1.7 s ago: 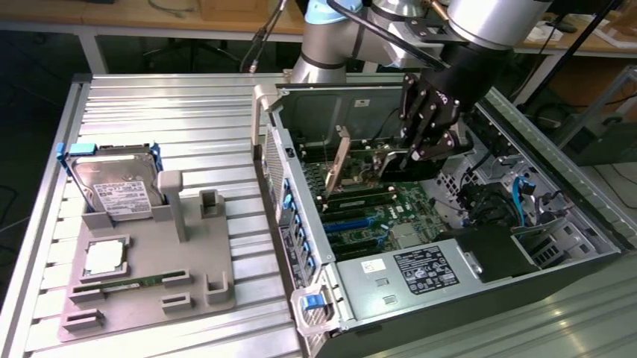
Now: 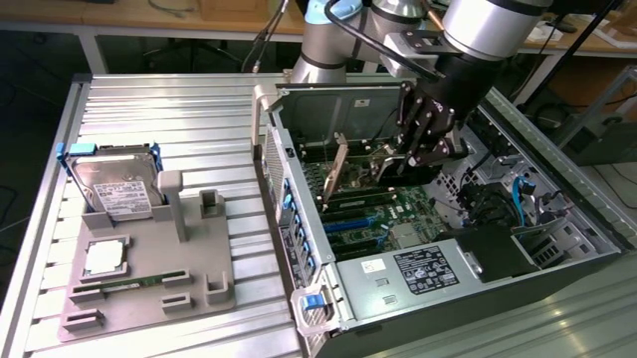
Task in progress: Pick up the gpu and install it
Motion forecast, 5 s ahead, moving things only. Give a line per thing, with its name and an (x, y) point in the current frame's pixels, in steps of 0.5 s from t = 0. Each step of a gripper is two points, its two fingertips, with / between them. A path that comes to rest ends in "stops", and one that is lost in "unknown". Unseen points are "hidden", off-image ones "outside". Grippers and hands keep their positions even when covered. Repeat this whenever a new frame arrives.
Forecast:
graphics card: (380, 171) (378, 175) (376, 180) (375, 183) (374, 184) (374, 184) (373, 185) stops
gripper: (399, 161)/(404, 170) (397, 164)/(402, 173) (395, 170)/(399, 179) (393, 172)/(397, 182) (393, 174)/(397, 183) (392, 174)/(396, 184) (392, 175)/(396, 184) (392, 176)/(396, 185) stops

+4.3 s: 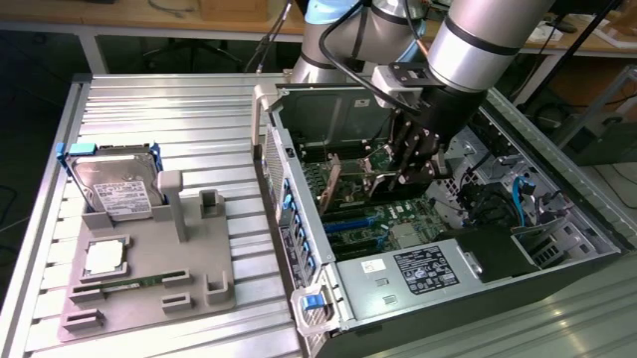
graphics card: (372, 187) (372, 189) (371, 191) (370, 193) (369, 195) (369, 197) (368, 199) (367, 201) stops
gripper: (391, 177)/(395, 186) (390, 179)/(394, 188) (388, 181)/(393, 190) (387, 183)/(391, 193) (386, 186)/(390, 195) (385, 187)/(390, 196) (384, 189)/(389, 198) (384, 190)/(388, 199) stops

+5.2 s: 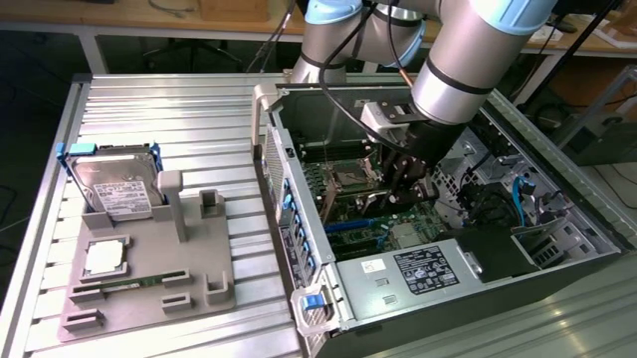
graphics card: (365, 205) (365, 206) (364, 207) (364, 208) (363, 208) (361, 207) (359, 207) (357, 207) (354, 206) (350, 206) (346, 207)
gripper: (381, 195)/(386, 204) (381, 197)/(385, 205) (380, 198)/(384, 207) (380, 199)/(384, 207) (380, 199)/(384, 207) (379, 199)/(384, 208) (377, 199)/(381, 207) (373, 198)/(377, 207) (370, 197)/(374, 206) (366, 197)/(370, 206) (362, 198)/(366, 207)

